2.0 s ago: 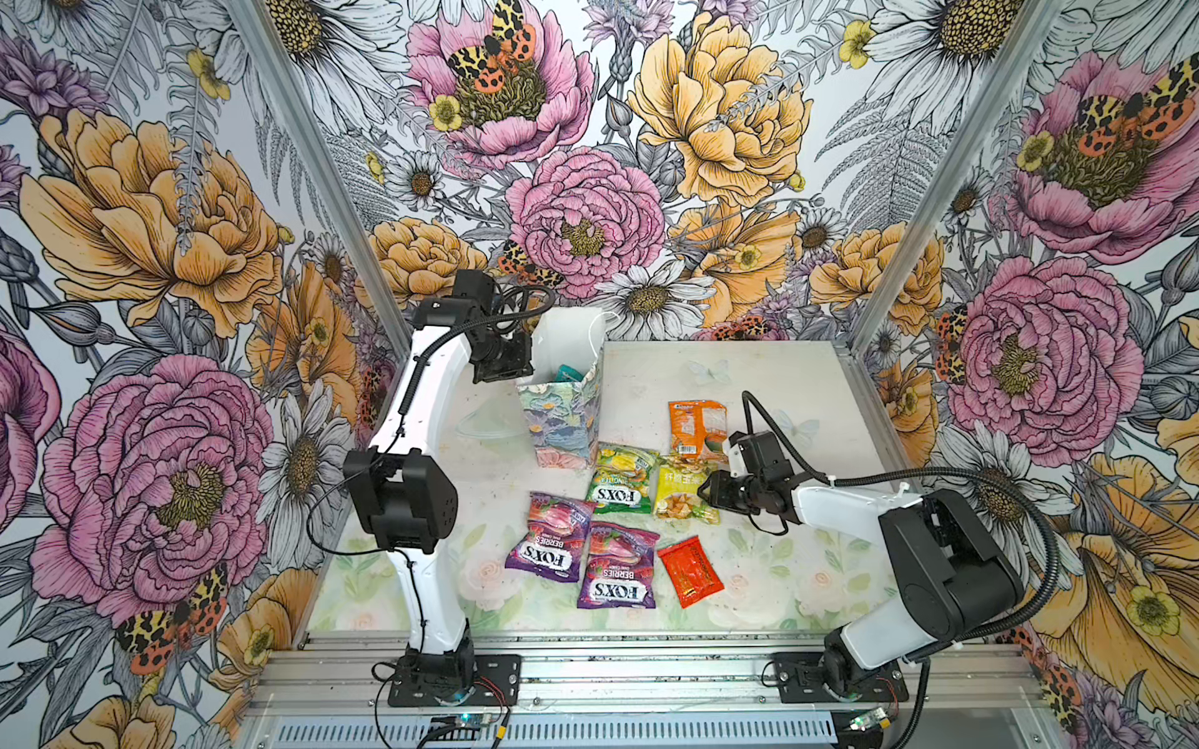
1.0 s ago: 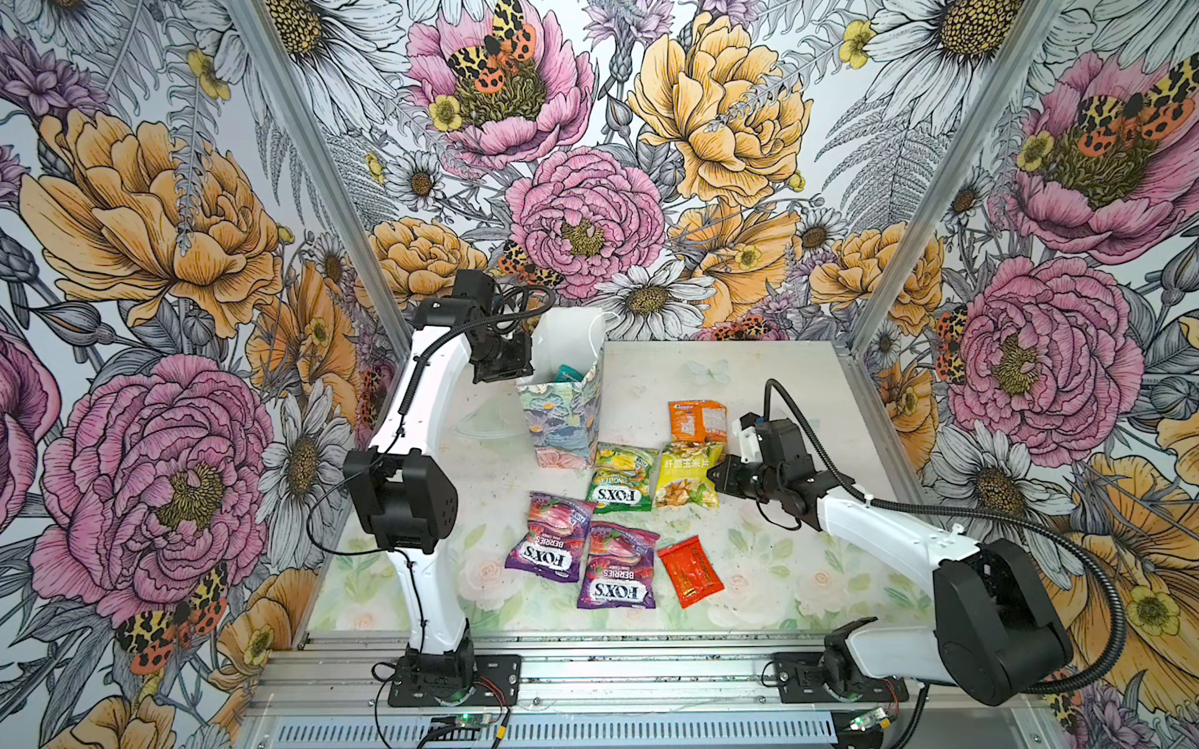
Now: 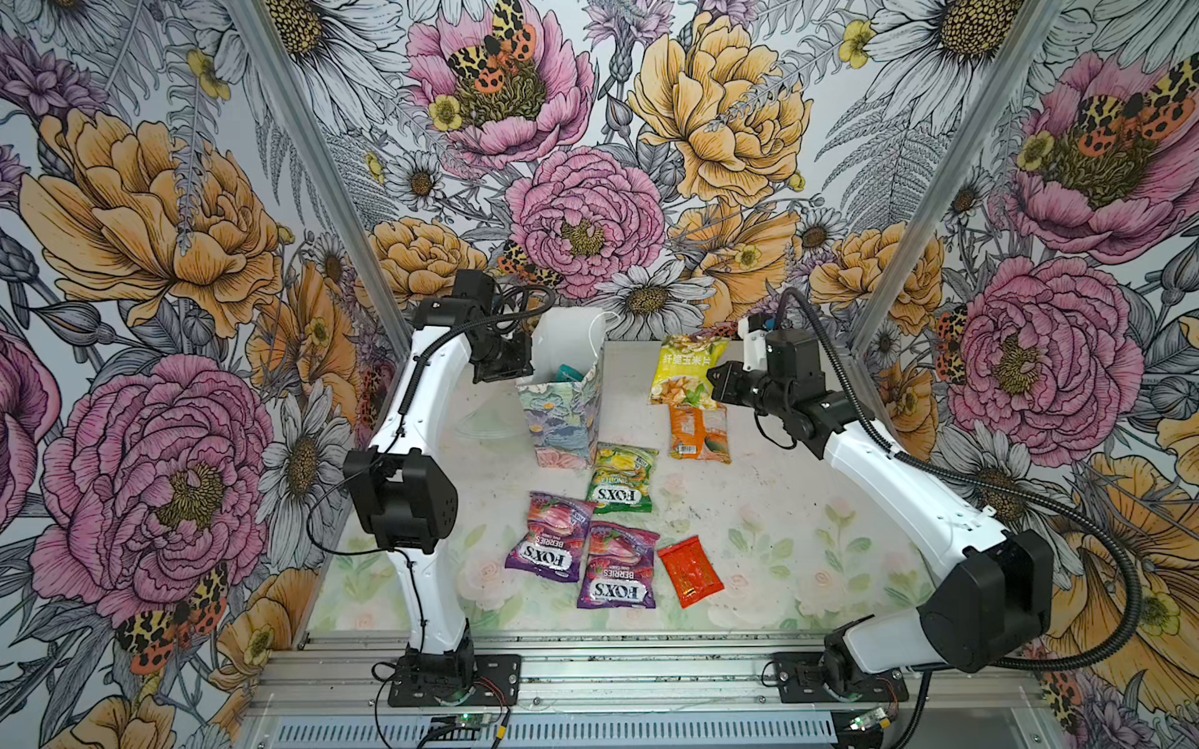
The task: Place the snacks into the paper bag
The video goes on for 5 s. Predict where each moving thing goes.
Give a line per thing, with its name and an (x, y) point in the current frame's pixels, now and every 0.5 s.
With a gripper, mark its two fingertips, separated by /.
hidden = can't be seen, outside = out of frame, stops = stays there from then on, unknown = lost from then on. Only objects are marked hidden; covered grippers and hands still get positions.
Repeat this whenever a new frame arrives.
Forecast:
yellow snack packet: (688, 373) (675, 315) (643, 270) (594, 260) (570, 281) (580, 301) (586, 296) (571, 296) (579, 307) (568, 318) (564, 327)
robot's right gripper: (709, 373)/(710, 373) (694, 313)/(695, 313) (663, 272)/(664, 272) (613, 263)/(614, 263) (593, 283)/(594, 283) (605, 302)/(606, 302) (606, 295)/(607, 295) (592, 296)/(593, 296) (597, 305)/(597, 305) (585, 316)/(586, 316) (583, 326)/(584, 326)

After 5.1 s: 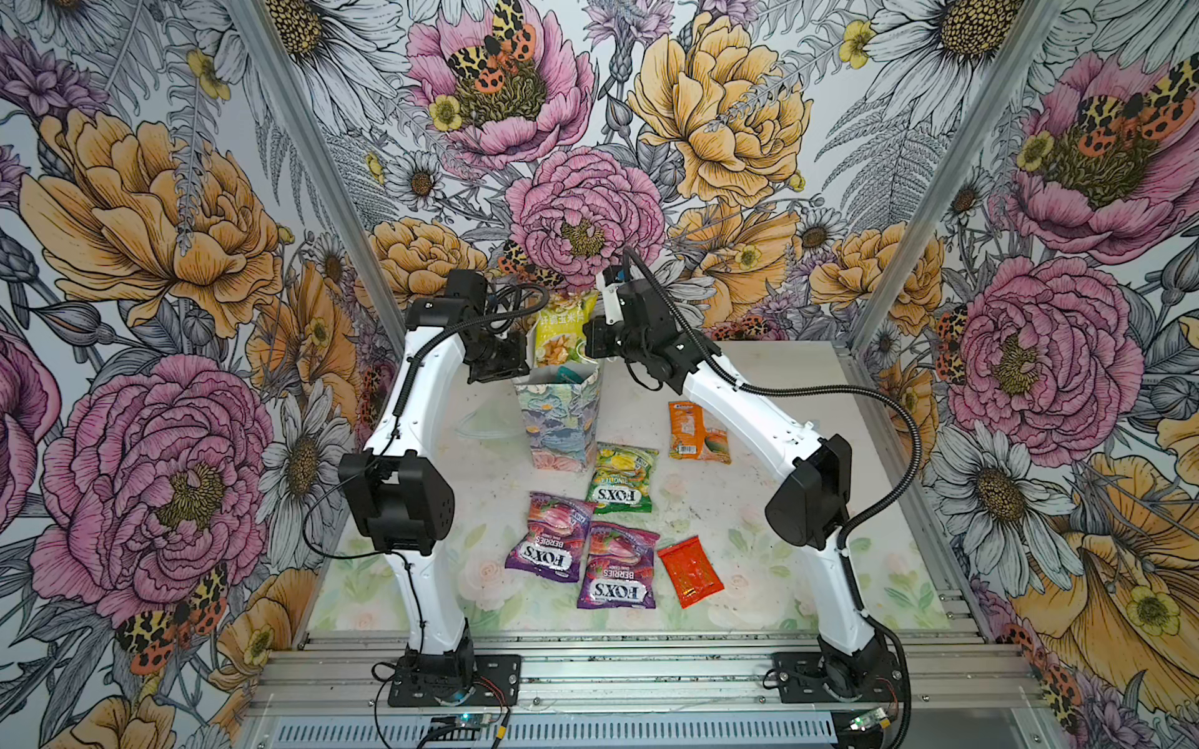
yellow snack packet: (564, 330) (567, 339) (571, 355) (572, 373) stops
purple Fox's candy packet: (618, 565) (618, 565) (618, 565) (618, 565) (618, 565) (618, 565) (618, 565) (618, 565) (618, 565) (625, 560) (639, 548)
robot's right gripper: (584, 328)/(585, 328) (589, 333)/(590, 332) (579, 335)/(594, 335) (587, 300)/(620, 298) (631, 357)/(674, 352) (663, 494)/(695, 498) (648, 539)/(674, 544) (640, 557)/(662, 563) (632, 560)/(651, 567) (636, 556)/(641, 558) (651, 536)/(652, 537)

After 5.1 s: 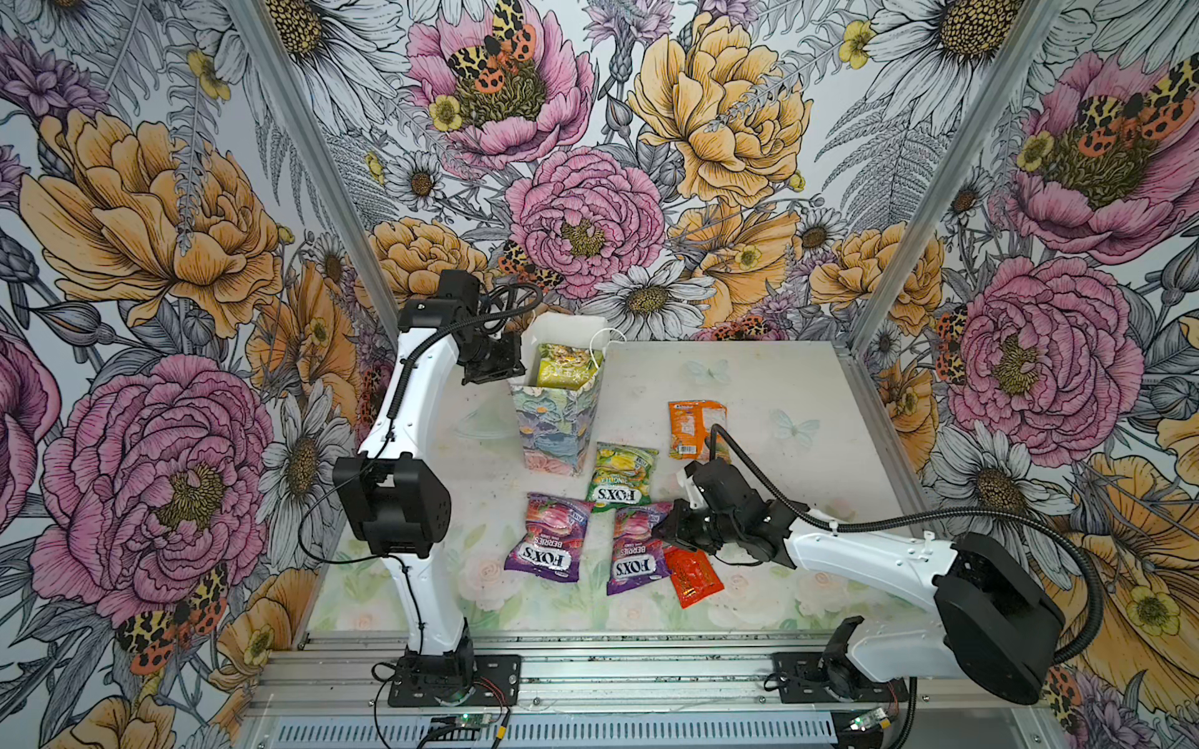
purple Fox's candy packet: (641, 547) (659, 484) (671, 397) (668, 326) (653, 276) (614, 273) (577, 306) (562, 331) (557, 343) (559, 353) (568, 388)
robot's right gripper: (653, 532)/(653, 533) (664, 483)/(665, 483) (675, 389)/(676, 389) (673, 318)/(674, 318) (654, 267)/(655, 267) (608, 270)/(609, 270) (573, 298)/(573, 298) (562, 327)/(563, 327) (554, 336)/(555, 336) (562, 338)/(569, 339) (563, 315)/(597, 317)

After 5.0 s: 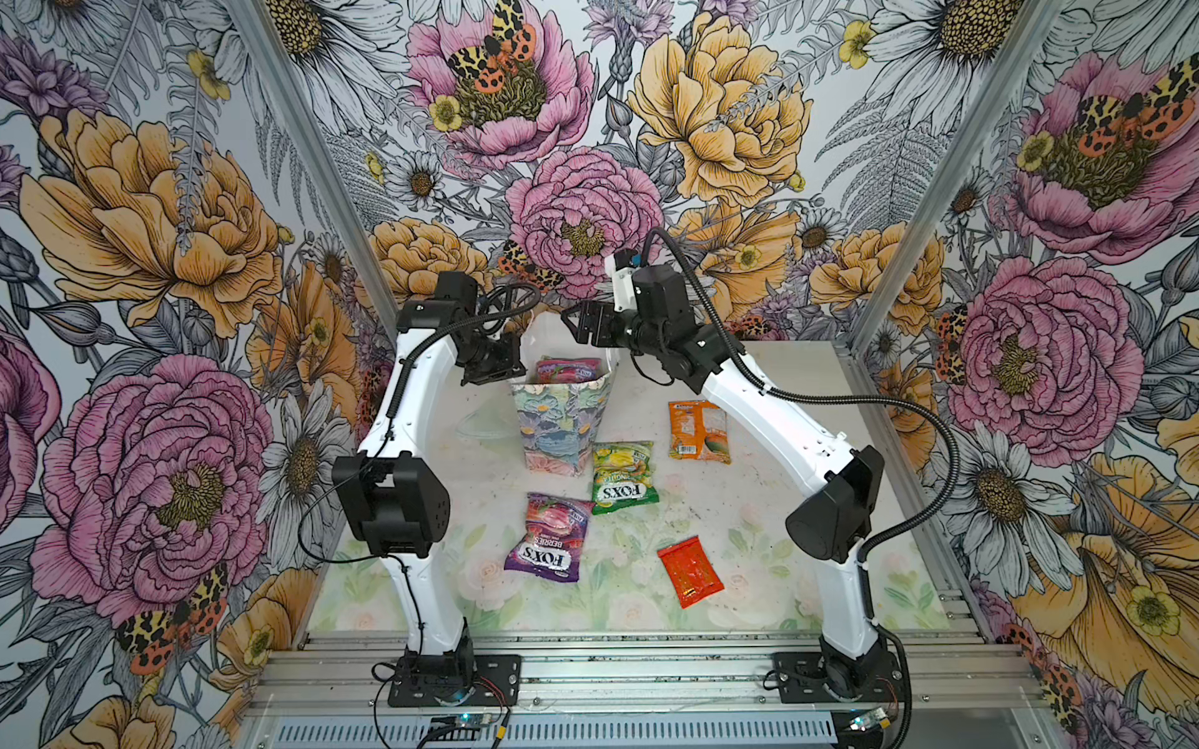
green and yellow Fox's candy packet: (622, 477) (622, 477) (622, 477) (622, 477) (622, 477) (622, 477) (621, 476) (618, 475) (630, 460) (648, 415) (659, 358)
robot's right gripper: (563, 315)/(597, 317) (585, 321)/(623, 318) (637, 408)/(683, 402) (653, 443)/(688, 444) (641, 456)/(670, 459) (633, 464)/(658, 470) (629, 465)/(645, 471) (633, 468)/(634, 469) (644, 448)/(644, 449) (662, 415)/(663, 415) (675, 350)/(675, 350)

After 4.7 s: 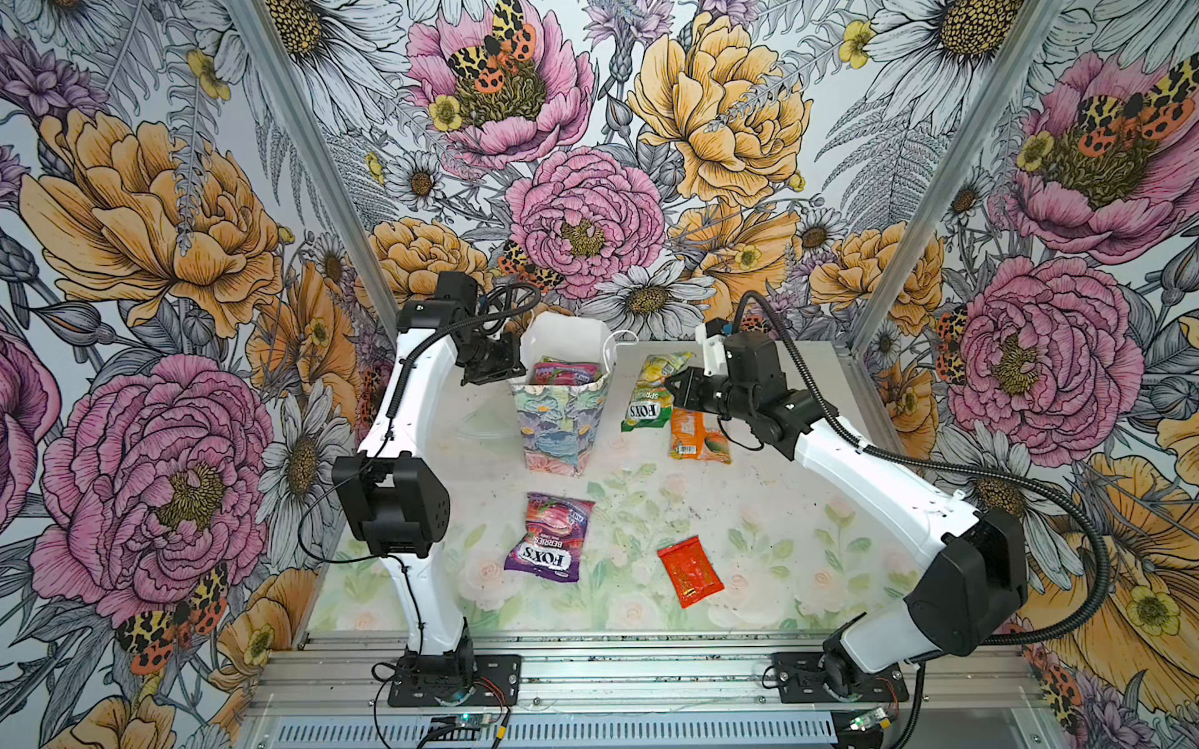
green and yellow Fox's candy packet: (654, 391) (662, 335) (641, 296) (597, 295) (573, 320) (563, 334) (560, 341) (551, 352) (562, 379) stops
robot's right gripper: (667, 381)/(668, 381) (678, 332)/(679, 332) (663, 279)/(664, 279) (594, 281)/(594, 281) (582, 310)/(583, 310) (566, 331)/(567, 331) (564, 333)/(565, 333) (557, 344)/(558, 344) (555, 341)/(578, 341) (570, 333)/(603, 333) (620, 360)/(655, 359)

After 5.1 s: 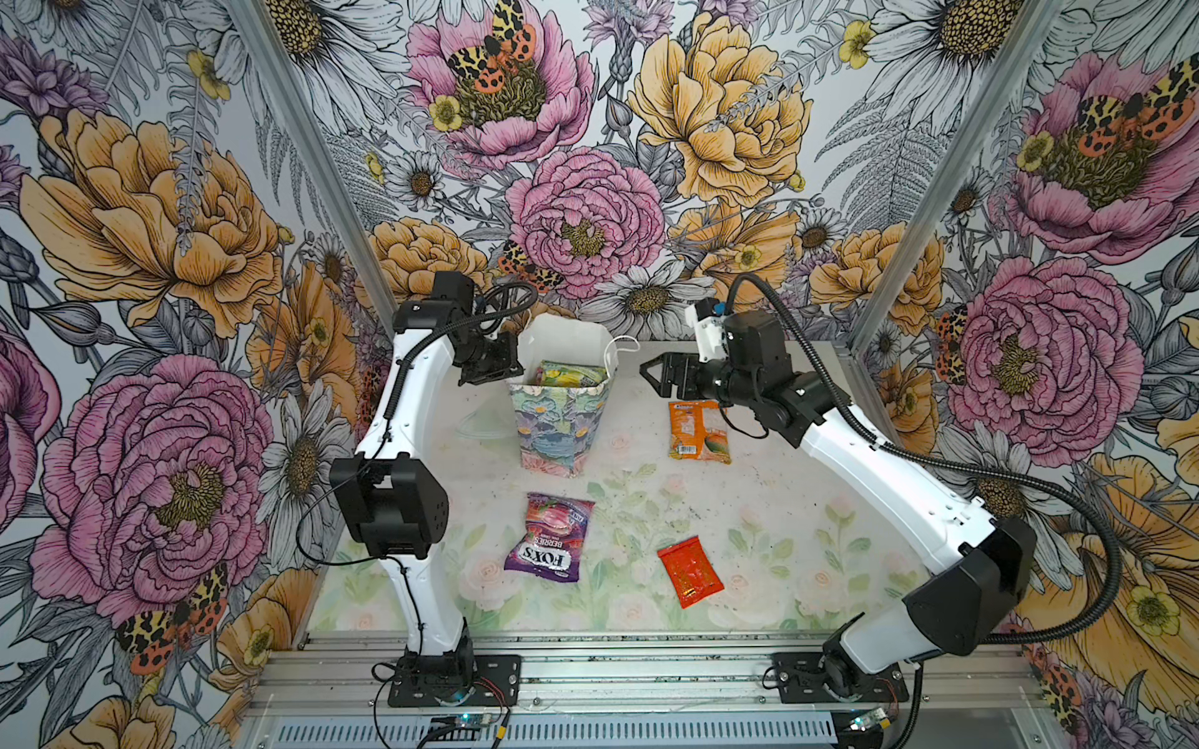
orange snack packet: (699, 431) (699, 431) (699, 431) (697, 430) (693, 427) (697, 423) (699, 397) (688, 317) (641, 273) (588, 286) (566, 320)
robot's right gripper: (643, 368)/(678, 368) (701, 414)/(734, 423) (709, 433)/(739, 444) (704, 430)/(727, 439) (709, 434)/(710, 434) (709, 417)/(710, 418) (701, 388)/(702, 388) (691, 309)/(692, 310) (646, 269)/(646, 269) (592, 281)/(593, 282) (570, 316)/(571, 316)

